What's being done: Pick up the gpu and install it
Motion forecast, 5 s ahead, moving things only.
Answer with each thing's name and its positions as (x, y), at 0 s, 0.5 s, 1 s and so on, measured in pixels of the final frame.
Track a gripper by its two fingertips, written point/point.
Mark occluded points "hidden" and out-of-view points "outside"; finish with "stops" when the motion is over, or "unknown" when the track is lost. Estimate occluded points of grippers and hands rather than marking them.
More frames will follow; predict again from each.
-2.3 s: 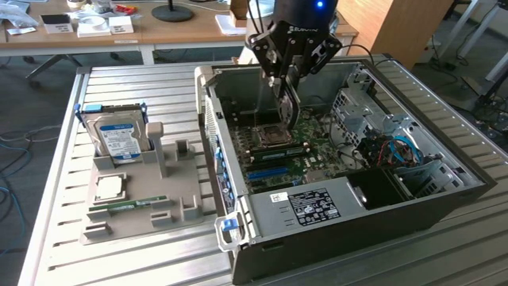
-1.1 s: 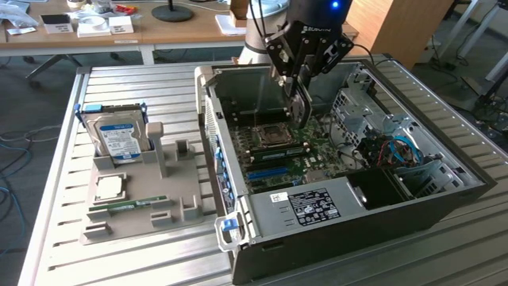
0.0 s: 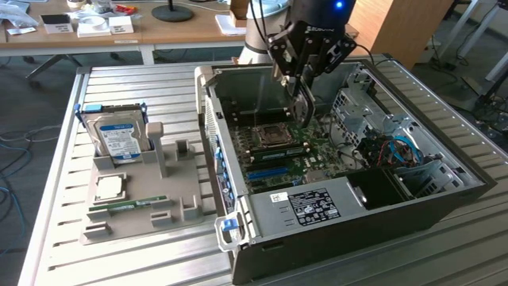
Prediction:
graphics card with black fan: (298, 93) (299, 93) (300, 93) (302, 93) (304, 92) (306, 92) (308, 92) (310, 91) stops
gripper: (303, 91)/(293, 92) (304, 91)/(294, 92) (305, 91)/(296, 91) (307, 91)/(298, 91) (309, 90)/(300, 91) (311, 90)/(302, 91) (313, 90)/(304, 91) (316, 90)/(306, 90) stops

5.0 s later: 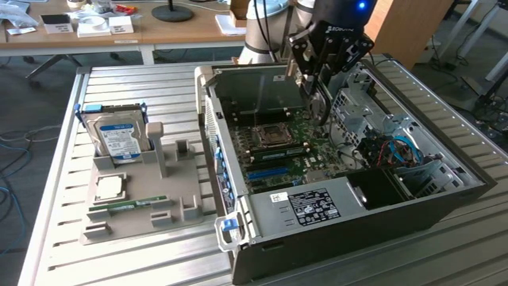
graphics card with black fan: (314, 91) (315, 91) (317, 91) (318, 90) (319, 90) (322, 90) (324, 90) (325, 90) (326, 89) stops
gripper: (319, 89)/(310, 90) (321, 89)/(311, 90) (322, 89)/(313, 90) (324, 89)/(314, 89) (325, 89)/(316, 89) (327, 88)/(318, 89) (329, 88)/(320, 89) (331, 88)/(322, 89) stops

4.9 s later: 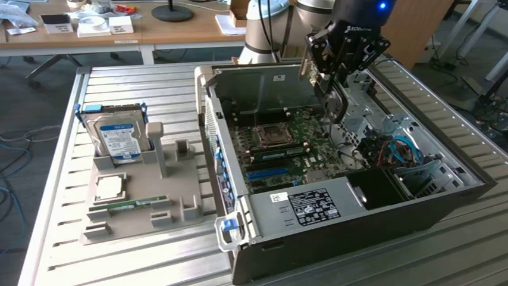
graphics card with black fan: (329, 89) (330, 89) (333, 88) (336, 88) (340, 87) (345, 87) (350, 86) (355, 85) (360, 85) (364, 84) (366, 84)
gripper: (334, 88)/(325, 88) (336, 87)/(327, 88) (339, 87)/(330, 88) (342, 87)/(333, 87) (347, 86)/(338, 87) (352, 86)/(343, 86) (357, 85)/(349, 86) (363, 85)/(355, 85) (369, 84)/(360, 85) (373, 84)/(365, 84) (376, 83)/(368, 84)

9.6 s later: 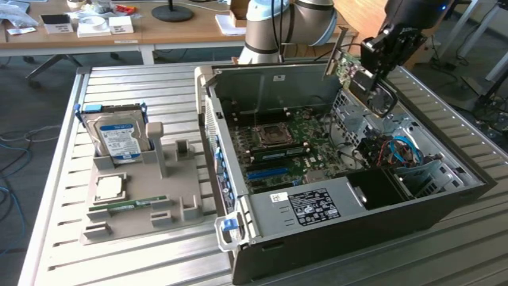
graphics card with black fan: (364, 83) (362, 83) (361, 83) (360, 83) (359, 83) (358, 83) (357, 83) (356, 84) stops

